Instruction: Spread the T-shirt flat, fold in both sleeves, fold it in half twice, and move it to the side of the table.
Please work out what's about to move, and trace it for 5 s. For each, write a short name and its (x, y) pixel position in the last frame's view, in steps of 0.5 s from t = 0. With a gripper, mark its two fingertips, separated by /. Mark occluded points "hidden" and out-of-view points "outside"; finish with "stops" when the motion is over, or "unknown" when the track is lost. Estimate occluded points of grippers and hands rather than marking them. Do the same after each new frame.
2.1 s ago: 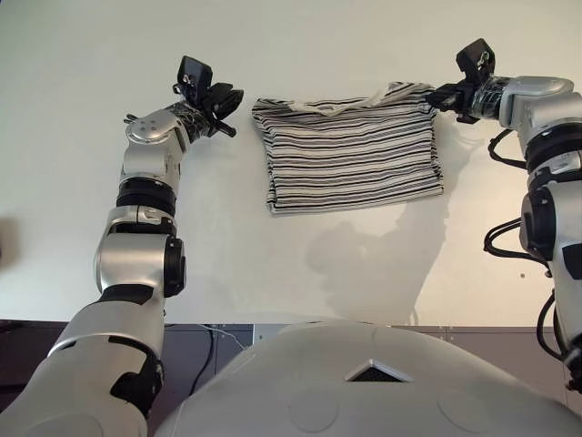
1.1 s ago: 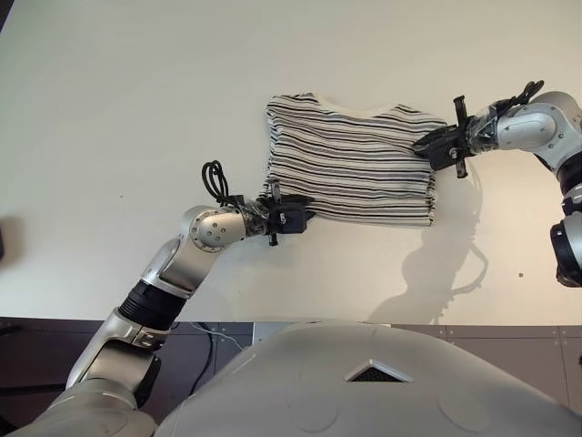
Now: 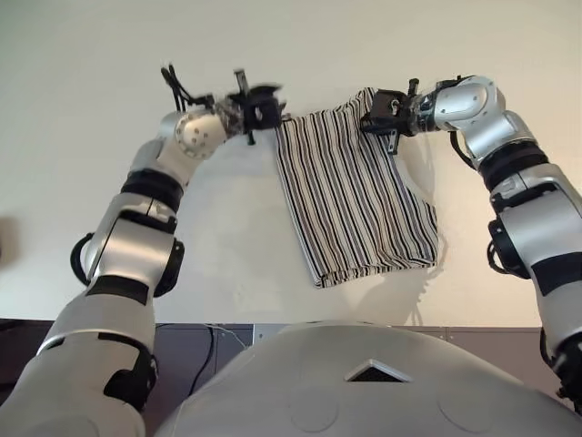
striped T-shirt: (356, 191) (372, 164) (376, 158) (375, 160) (375, 160) (367, 171) (355, 182) stops
left gripper: (283, 86)/(286, 103) (278, 55)/(284, 75) (312, 169)/(314, 186) (310, 228)/(310, 242) (314, 165)/(317, 182) (320, 212)/(316, 226) (288, 215)/(287, 229) (295, 249)/(296, 266) (291, 225)/(290, 243) (292, 219)/(290, 238) (298, 231)/(296, 249)
right gripper: (361, 119)/(359, 128) (397, 93)/(394, 104) (412, 147)/(411, 158) (415, 208)/(416, 218) (404, 198)/(405, 209) (395, 195)/(395, 207) (412, 196)/(412, 207) (432, 198)/(430, 209) (420, 194)/(419, 205) (414, 192)/(414, 202) (413, 194)/(413, 204)

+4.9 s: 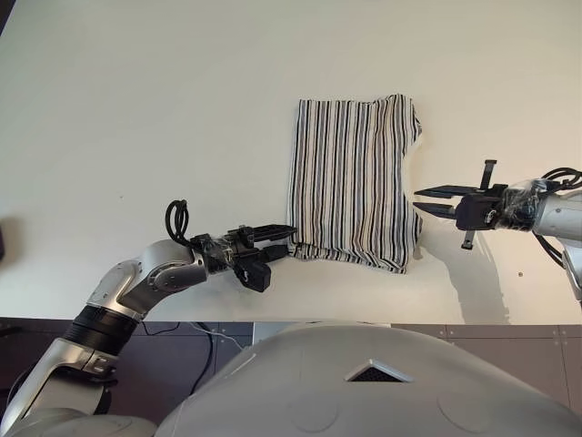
striped T-shirt: (354, 182) (354, 182) (354, 183) (355, 184) (355, 185) (355, 185) (355, 188) (357, 193) (359, 191) (350, 174) (352, 169)
left gripper: (297, 229)/(295, 249) (302, 239)/(299, 250) (302, 242)/(300, 252) (303, 245)/(300, 253) (304, 247)/(301, 254) (305, 248)/(301, 254) (304, 250)/(301, 256) (302, 247)/(299, 254) (296, 200)/(295, 207) (293, 124)/(298, 131) (283, 104)/(294, 116)
right gripper: (414, 193)/(413, 203) (412, 199)/(411, 210) (410, 216)/(411, 236) (409, 233)/(412, 261) (399, 240)/(407, 266) (393, 246)/(402, 265) (399, 252)/(405, 265) (421, 243)/(423, 255) (450, 185)/(448, 197) (404, 133)/(398, 145) (379, 131)/(374, 148)

